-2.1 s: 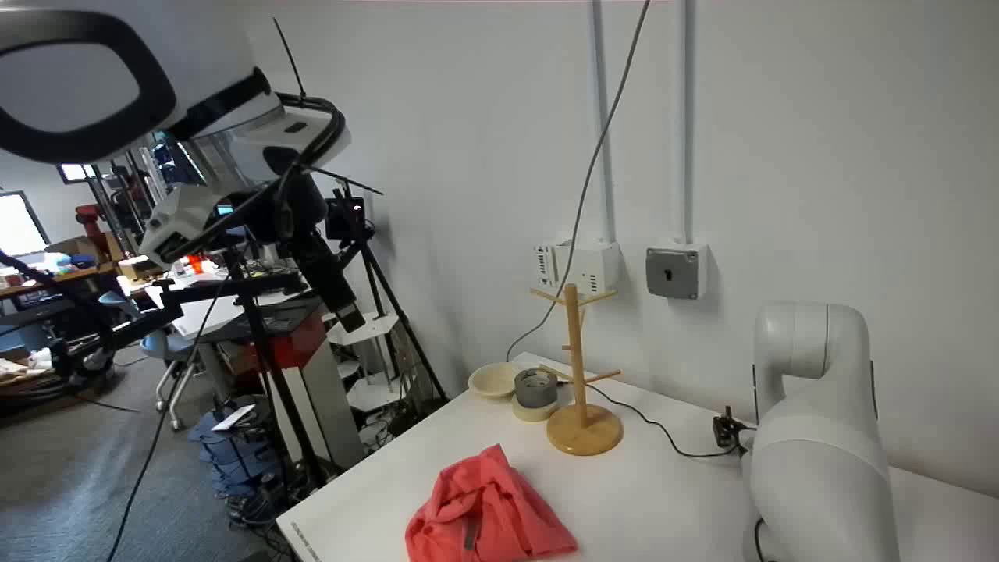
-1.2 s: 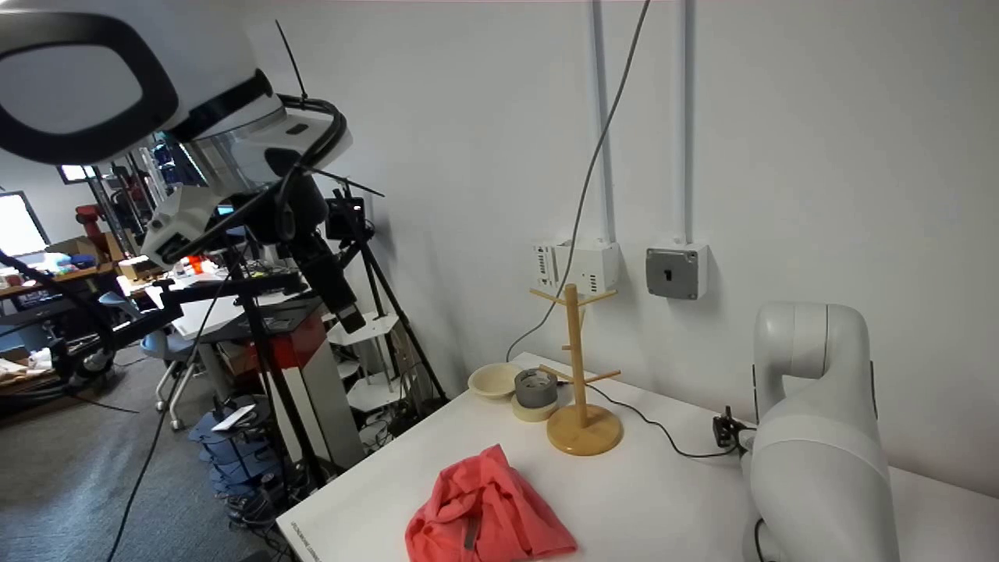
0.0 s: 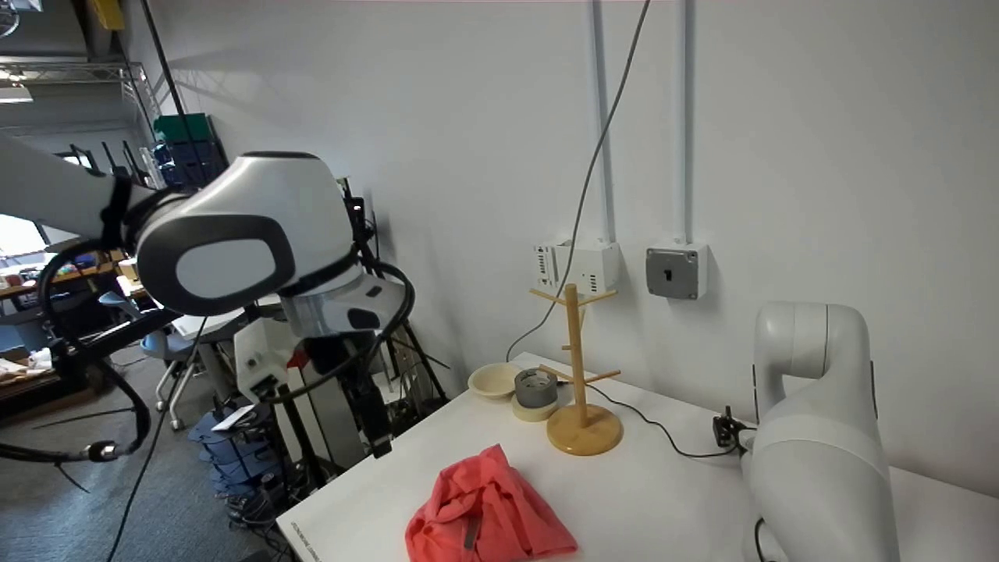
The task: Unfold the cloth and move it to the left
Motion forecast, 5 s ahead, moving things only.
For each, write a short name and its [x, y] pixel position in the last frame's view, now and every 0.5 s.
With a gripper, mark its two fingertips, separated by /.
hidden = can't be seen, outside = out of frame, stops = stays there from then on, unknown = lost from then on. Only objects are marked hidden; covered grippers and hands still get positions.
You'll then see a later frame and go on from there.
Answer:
gripper: [383, 450]/[363, 414] [415, 501]/[389, 466] [425, 499]/[398, 465] [444, 483]/[415, 452] [470, 466]/[438, 441] [474, 483]/[443, 458] [469, 491]/[445, 471] [466, 491]/[460, 486] [471, 501]/[468, 499] [462, 550]/[459, 547] outside

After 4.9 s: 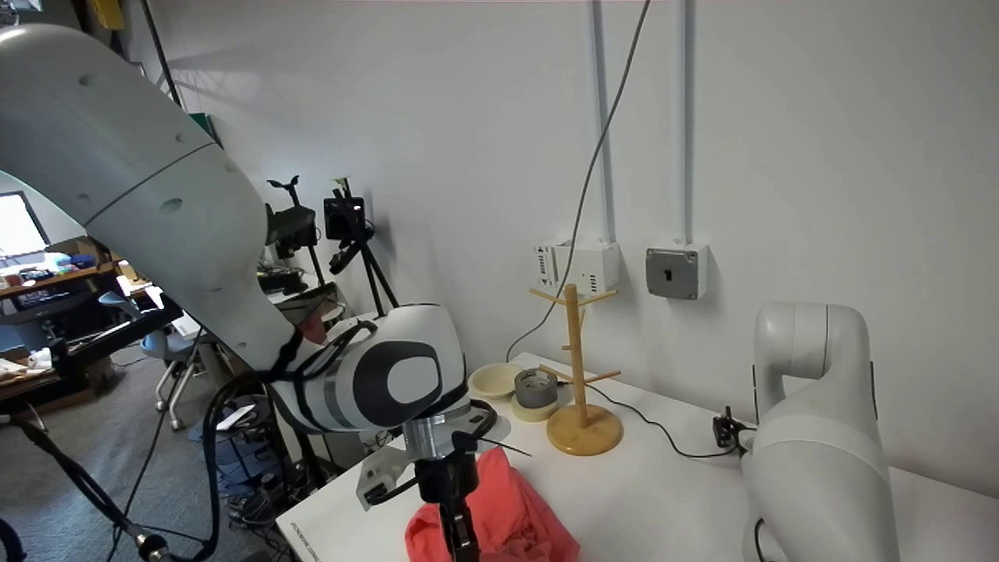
coral red printed cloth: [490, 523] [490, 526] [490, 526] [490, 526] [490, 526] [490, 526] [483, 524] [470, 521] [457, 517] stops
gripper: outside outside outside/[470, 533] [500, 498]/[477, 469] [499, 506]/[472, 474] [510, 508]/[482, 477] [514, 524]/[487, 492] [503, 509]/[477, 479] [465, 490]/[437, 465] [459, 489]/[429, 467] [474, 485]/[441, 465]

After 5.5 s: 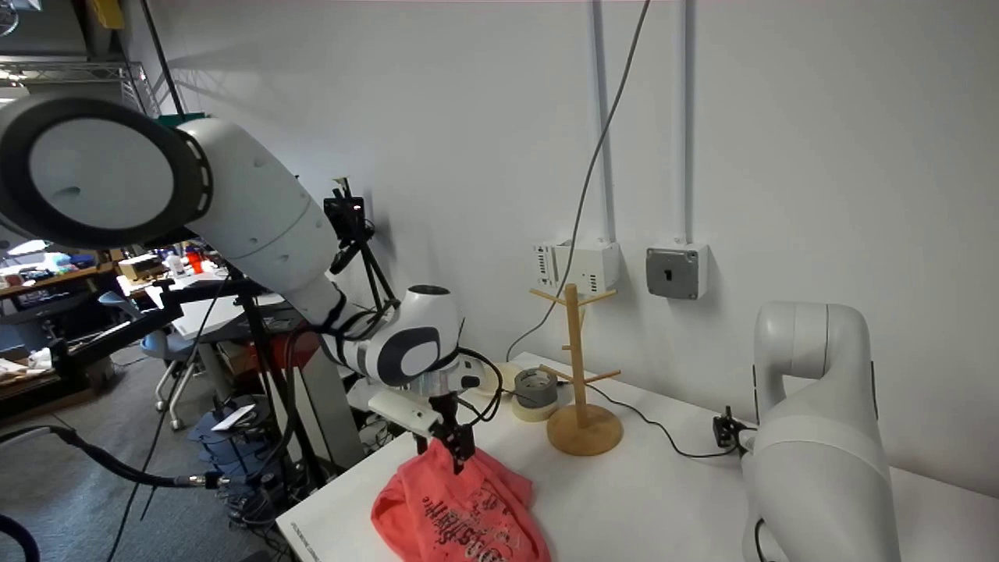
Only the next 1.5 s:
gripper: [458, 471]/[425, 453] [432, 457]/[399, 440] [416, 447]/[383, 431] [406, 450]/[372, 433]

